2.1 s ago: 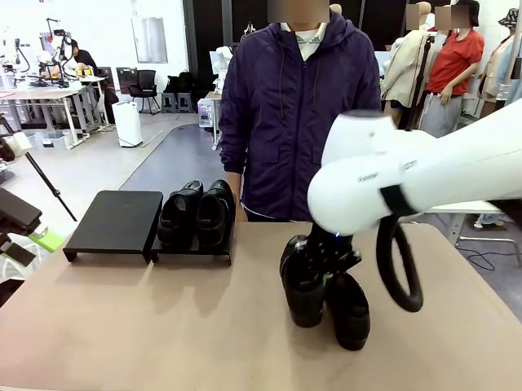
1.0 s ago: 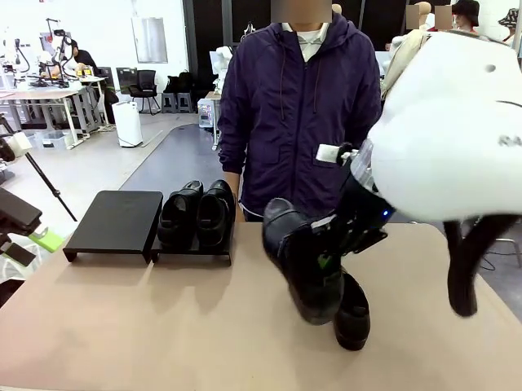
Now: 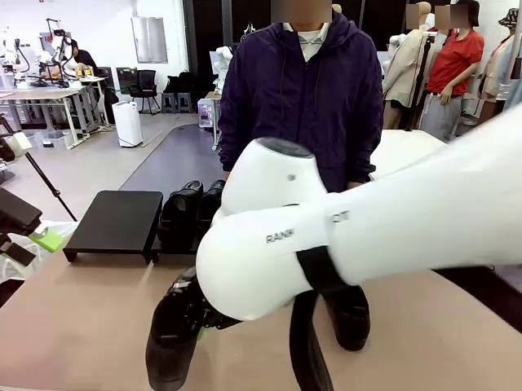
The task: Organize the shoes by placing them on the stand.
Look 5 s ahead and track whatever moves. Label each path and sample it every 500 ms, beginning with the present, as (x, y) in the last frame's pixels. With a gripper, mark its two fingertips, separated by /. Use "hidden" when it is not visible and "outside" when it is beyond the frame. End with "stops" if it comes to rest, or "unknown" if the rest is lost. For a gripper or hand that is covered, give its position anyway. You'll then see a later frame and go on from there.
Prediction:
black leather shoe: (177, 327) (183, 346) stops
robot's left gripper: (57, 248)/(34, 260) (57, 248)/(34, 260) (57, 248)/(34, 260) (57, 248)/(34, 260) (57, 247)/(34, 260) (57, 247)/(34, 260) (57, 247)/(34, 260) (60, 247)/(36, 260) (211, 263)/(165, 282) (225, 269)/(179, 283) (228, 288)/(183, 297)
robot's right gripper: (194, 337)/(191, 336) (199, 361)/(196, 360) (202, 351)/(187, 347) (222, 326)/(183, 317) (365, 285)/(324, 280) (490, 250)/(462, 239) stops

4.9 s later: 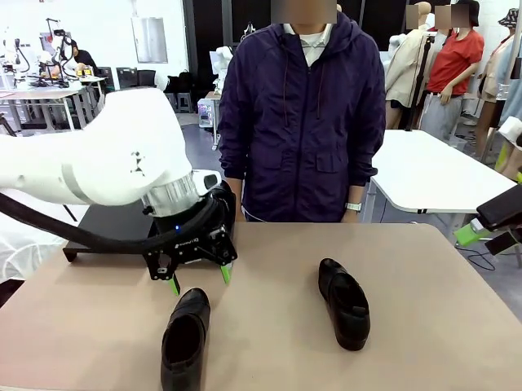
black leather shoe: (185, 343) (185, 343) (185, 343) (186, 343) (185, 343) (154, 328) (69, 291) (40, 268) (38, 266) (50, 217) (80, 202)
robot's left gripper: (228, 280)/(183, 291) (229, 320)/(184, 325) (232, 337)/(189, 339) (225, 341)/(198, 342) (209, 342)/(204, 342) (183, 327)/(180, 327) (97, 293)/(93, 292) (47, 261)/(44, 261) (59, 267)/(56, 267) (62, 219)/(59, 219) (95, 198)/(92, 197)

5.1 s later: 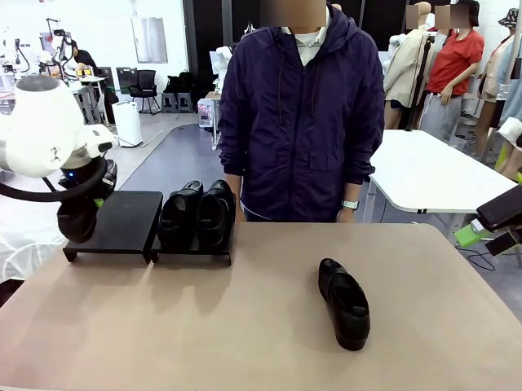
black leather shoe: (86, 201) (92, 207) (97, 212) (101, 214) stops
robot's left gripper: (98, 202)/(96, 202) (106, 207)/(104, 207) (109, 210)/(107, 210) (115, 207)/(101, 205) (104, 197)/(74, 190) (85, 237)/(68, 227) (59, 264)/(48, 250) (67, 264)/(56, 250) stops
robot's right gripper: (488, 252)/(459, 240) (488, 252)/(459, 240) (488, 252)/(459, 240) (488, 252)/(459, 240) (488, 252)/(459, 240) (488, 252)/(459, 240) (488, 252)/(459, 240) (488, 252)/(459, 240) (485, 252)/(456, 241) (366, 261)/(331, 275) (343, 276)/(309, 287)

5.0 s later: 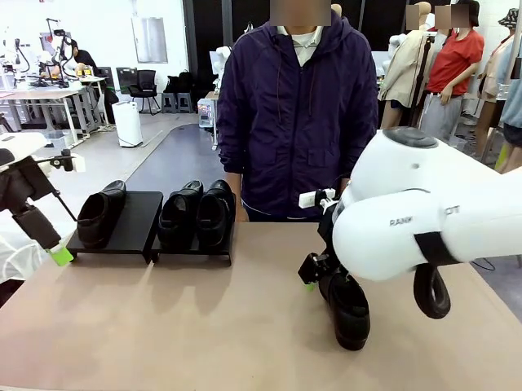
black leather shoe: (345, 304) (345, 304) (345, 304) (345, 303) (347, 301) (328, 314) (277, 342) (264, 327) (252, 324) stops
robot's right gripper: (343, 276)/(309, 287) (346, 297)/(309, 301) (337, 299)/(311, 301) (330, 300)/(321, 300) (334, 291)/(332, 291) (312, 309)/(309, 309) (255, 338)/(252, 338) (246, 324)/(243, 324) (238, 315)/(233, 315) (240, 315)/(214, 315) (287, 276)/(242, 268)

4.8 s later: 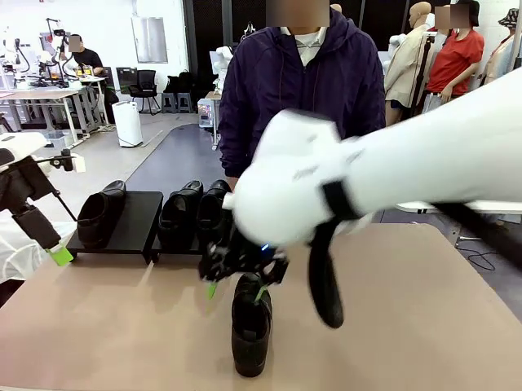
robot's left gripper: (66, 262)/(56, 249) (66, 262)/(55, 249) (66, 262)/(55, 249) (66, 262)/(55, 249) (86, 255)/(71, 247) (275, 260)/(236, 274) (292, 273)/(253, 285) (253, 281)/(213, 281) (232, 308)/(189, 310) (247, 301)/(208, 304) (247, 309)/(218, 311)
robot's right gripper: (250, 302)/(208, 299) (418, 262)/(386, 250) outside stops

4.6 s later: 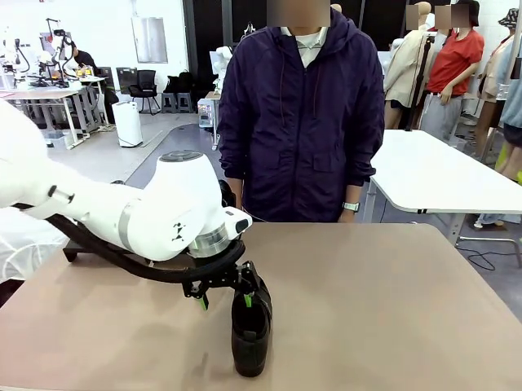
black leather shoe: (251, 324) (251, 324) (250, 324) (250, 321) (239, 291) (218, 277) (219, 276) (158, 238) (127, 224) (108, 218) (111, 225)
robot's left gripper: (250, 302)/(210, 304) (245, 311)/(221, 312) (238, 313)/(233, 313) (238, 310)/(235, 310) (229, 279)/(226, 278) (201, 266)/(197, 266) (209, 269)/(206, 268) (149, 241)/(146, 241) (90, 222)/(87, 221) (95, 219)/(93, 219) (98, 224)/(96, 224)

